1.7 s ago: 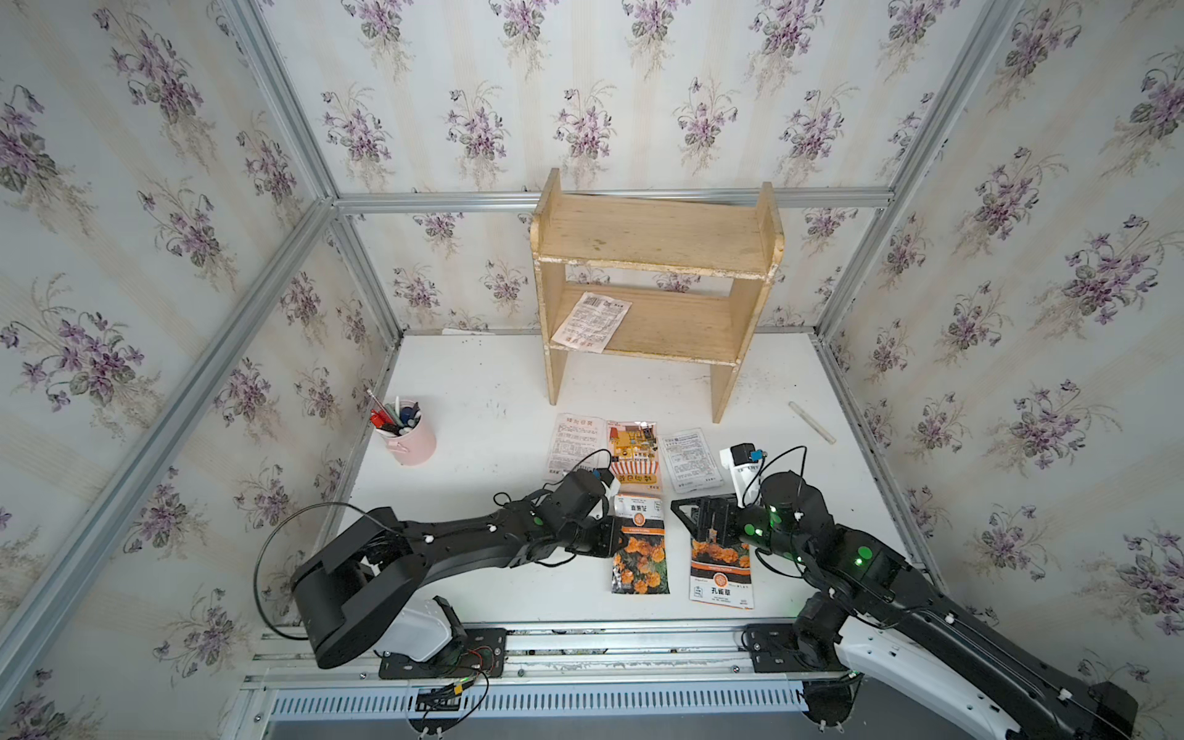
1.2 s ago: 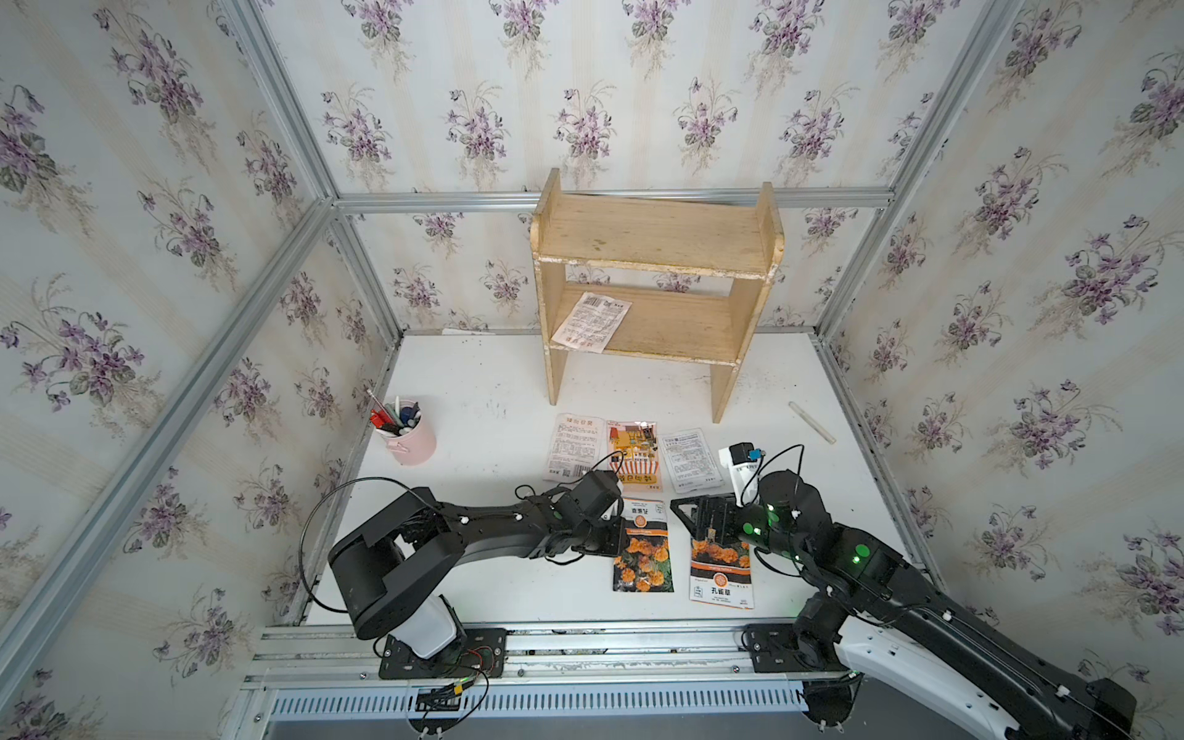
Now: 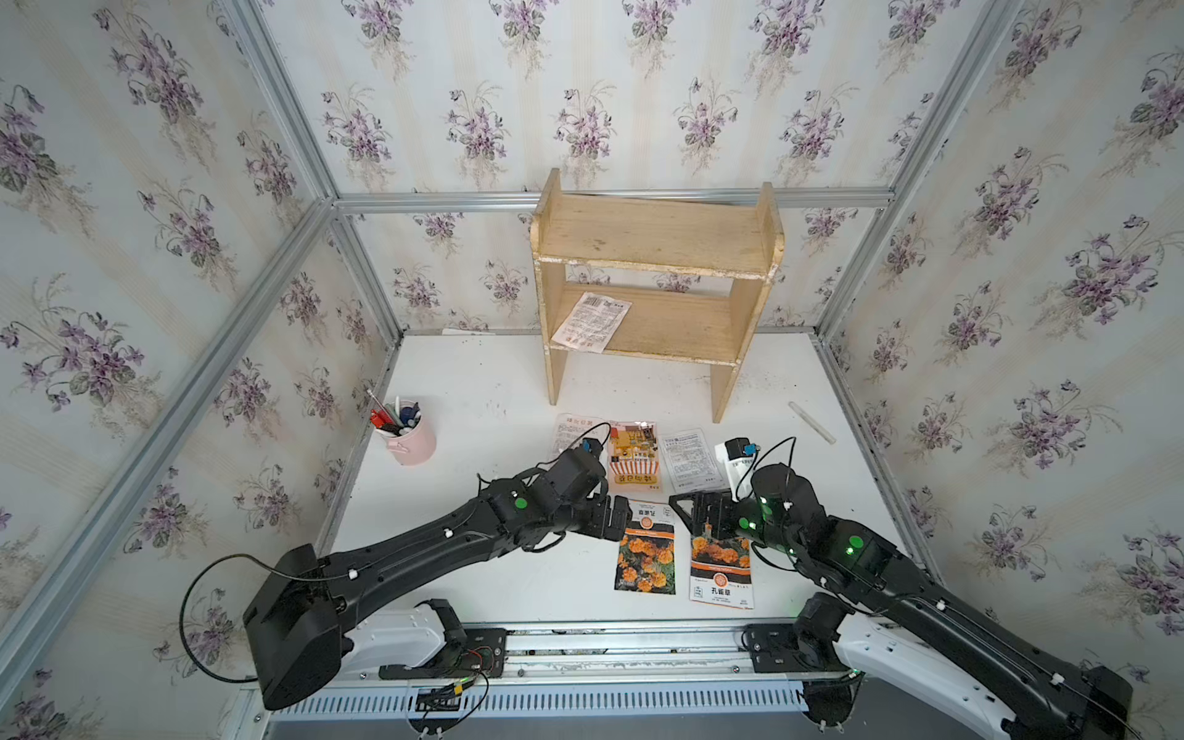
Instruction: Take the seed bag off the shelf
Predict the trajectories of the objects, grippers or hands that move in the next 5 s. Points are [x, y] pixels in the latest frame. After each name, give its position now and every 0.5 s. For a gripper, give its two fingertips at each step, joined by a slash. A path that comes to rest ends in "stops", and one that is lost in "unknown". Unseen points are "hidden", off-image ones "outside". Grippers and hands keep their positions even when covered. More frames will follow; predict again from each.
robot's left gripper: [583, 506]/[629, 516] [596, 434]/[644, 450] [600, 376]/[646, 396] [599, 339]/[643, 355] [586, 320]/[630, 333] [576, 318]/[619, 328] [581, 330]/[624, 337] [582, 323]/[626, 328] [577, 348]/[621, 352] [539, 375]/[579, 366] [548, 368]/[569, 352]

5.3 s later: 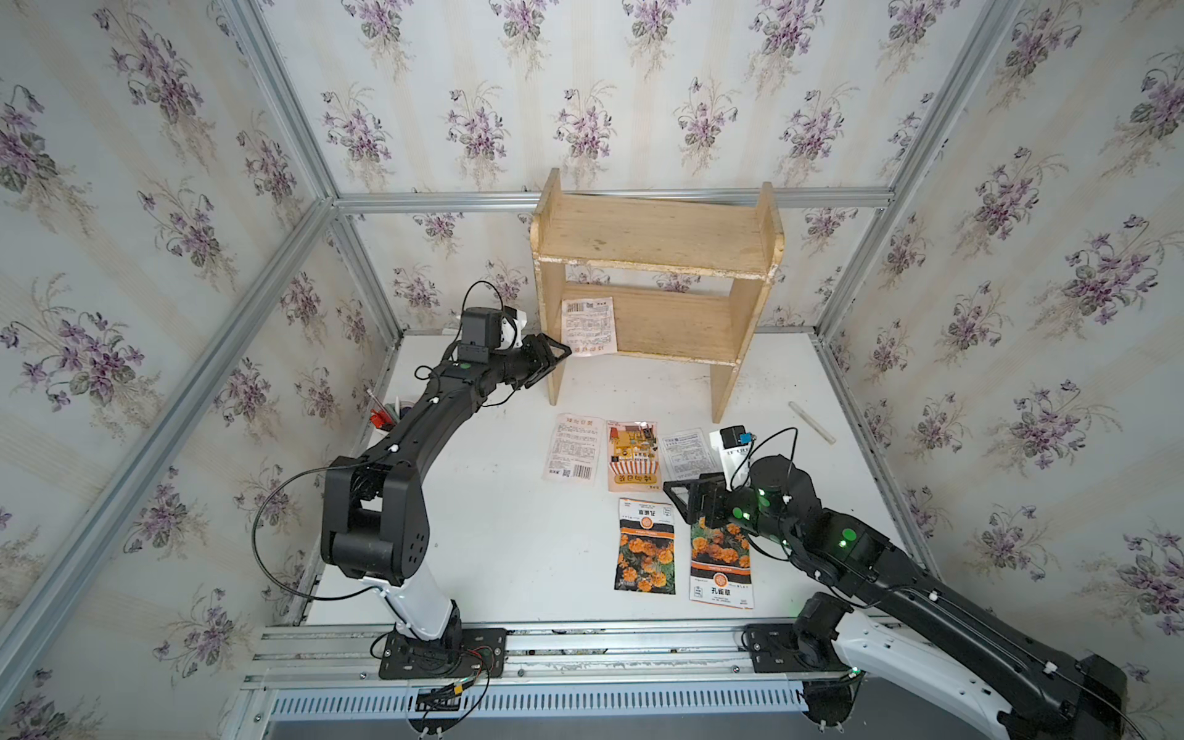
pale pink seed bag with printed text: [588, 327] [588, 327] [588, 327] [588, 327] [591, 351] [605, 392] [619, 420] [627, 429] [629, 442] [596, 505] [569, 525]
robot's left gripper: [554, 364]/[570, 351] [560, 358]/[570, 348] [566, 351]/[571, 345] [570, 347]/[571, 346] [568, 374]/[569, 373] [575, 422]/[576, 421] [582, 451]/[583, 451] [587, 458]/[587, 458] [564, 452]/[590, 460] [518, 466]/[559, 476] [477, 474]/[526, 487]
robot's right gripper: [665, 486]/[699, 478] [664, 486]/[699, 479] [664, 487]/[699, 479] [665, 487]/[700, 480] [661, 469]/[690, 467] [647, 451]/[663, 449] [644, 437]/[652, 435] [649, 433]/[650, 433] [651, 445]/[651, 445] [614, 504]/[615, 503] [579, 525]/[580, 525]

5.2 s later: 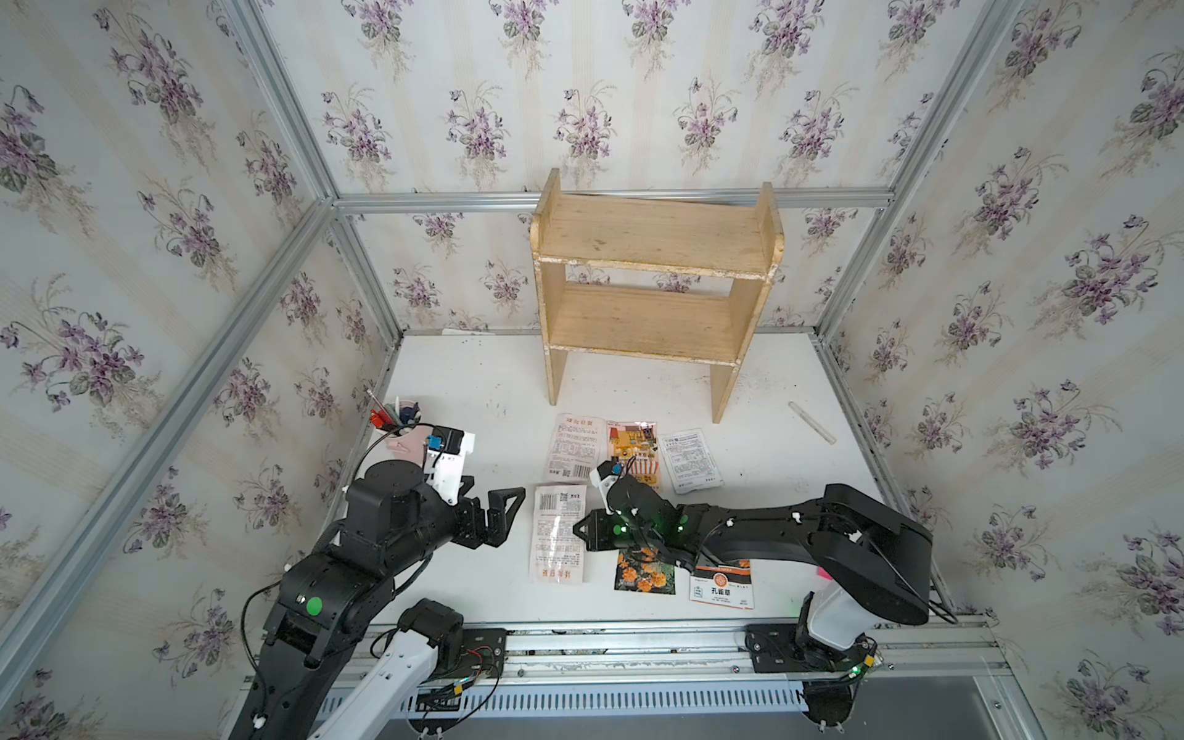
robot's left gripper: [475, 479]/[524, 492] [474, 484]/[523, 496] [470, 483]/[520, 494] [468, 478]/[519, 487] [462, 462]/[515, 466] [455, 448]/[508, 450] [443, 442]/[494, 443] [435, 438]/[483, 437] [440, 428]/[486, 428] [449, 433]/[493, 435] [455, 426]/[500, 430]
robot's right gripper: [575, 529]/[576, 529] [582, 537]/[585, 537] [585, 533]/[601, 533] [597, 525]/[638, 514] [686, 456]/[730, 457] [742, 422]/[790, 431] [746, 428]/[794, 434] [747, 419]/[795, 422] stops

